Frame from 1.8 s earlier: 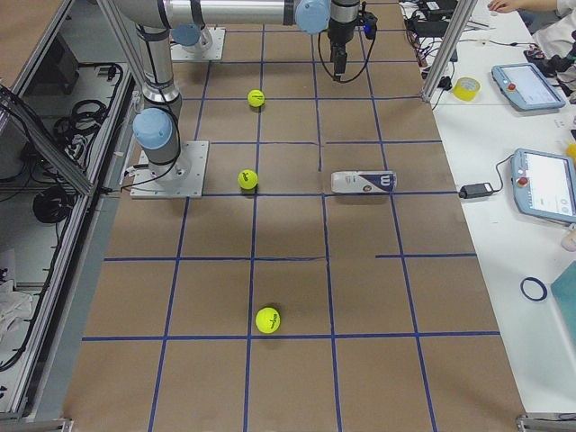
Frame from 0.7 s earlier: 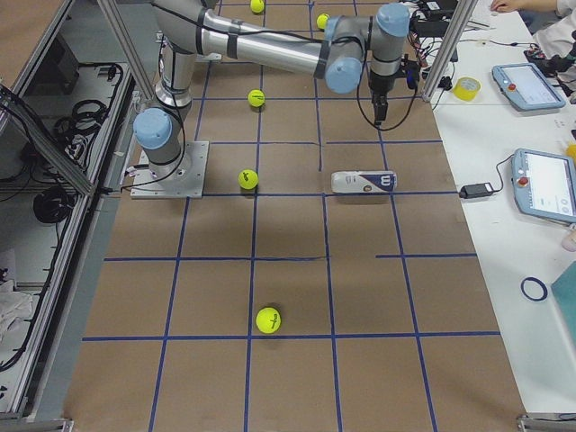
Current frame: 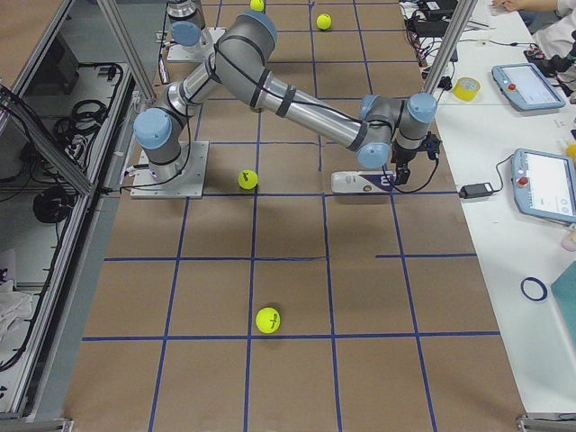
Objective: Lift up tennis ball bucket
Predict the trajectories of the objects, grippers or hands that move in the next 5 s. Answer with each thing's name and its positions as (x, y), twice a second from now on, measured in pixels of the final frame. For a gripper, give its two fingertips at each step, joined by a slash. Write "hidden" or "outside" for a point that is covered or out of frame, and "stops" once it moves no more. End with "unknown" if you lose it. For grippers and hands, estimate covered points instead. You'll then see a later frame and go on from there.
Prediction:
white and blue tennis ball can: (364, 182) (364, 182) (364, 180) (362, 145) (360, 110) (355, 87) (348, 80) (341, 80) (336, 82) stops
robot's right gripper: (394, 163)/(397, 183) (389, 169)/(393, 189) (388, 171)/(392, 190) (392, 155)/(398, 172) (376, 91)/(389, 102) (350, 58)/(367, 59) (336, 61)/(354, 58) (329, 62)/(346, 60) (330, 60)/(350, 59) (345, 59)/(365, 62) (349, 65)/(366, 79)

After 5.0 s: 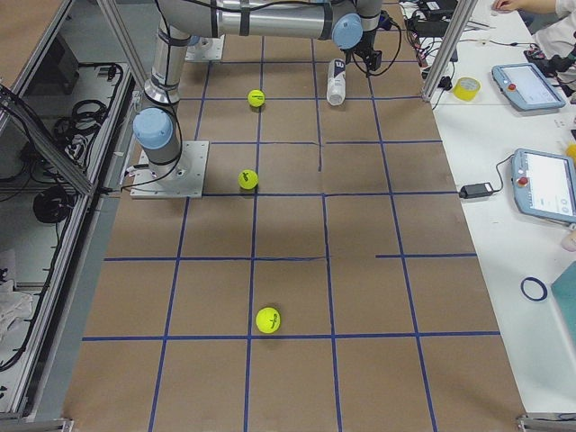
white and blue tennis ball can: (336, 82) (336, 82) (336, 82) (336, 82) (336, 82) (336, 82) (336, 83) (344, 72) (356, 50) stops
robot's left gripper: outside (326, 12)/(326, 19) (339, 36)/(339, 41) (343, 52)/(343, 55) (341, 62)/(342, 64) (341, 65)/(344, 65) (342, 68)/(344, 68) (350, 59)/(351, 59) (366, 31)/(367, 32) (367, 29)/(367, 30) (363, 39)/(363, 40)
robot's right gripper: (349, 66)/(366, 80) (349, 72)/(357, 90) (348, 74)/(354, 93) (348, 77)/(354, 95) (349, 76)/(355, 94) (348, 72)/(353, 91) (336, 54)/(336, 72) (332, 48)/(331, 65) (330, 51)/(329, 68) stops

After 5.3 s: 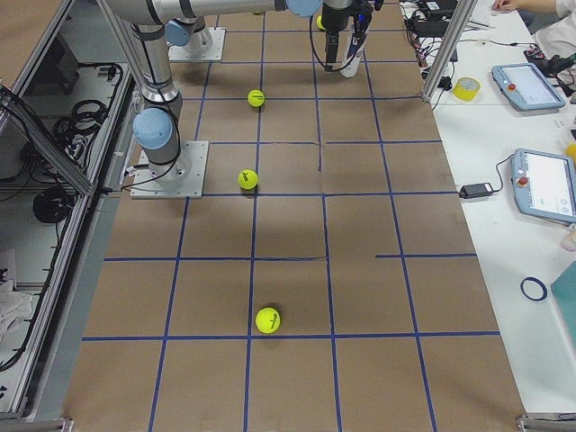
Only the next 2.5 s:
robot's left gripper: (361, 42)/(361, 43) (358, 34)/(359, 42) (352, 4)/(352, 16) outside outside outside
robot's right gripper: (329, 54)/(328, 71) (329, 54)/(329, 71) (329, 54)/(329, 71) (329, 50)/(333, 67) (328, 42)/(332, 60) (322, 42)/(326, 60)

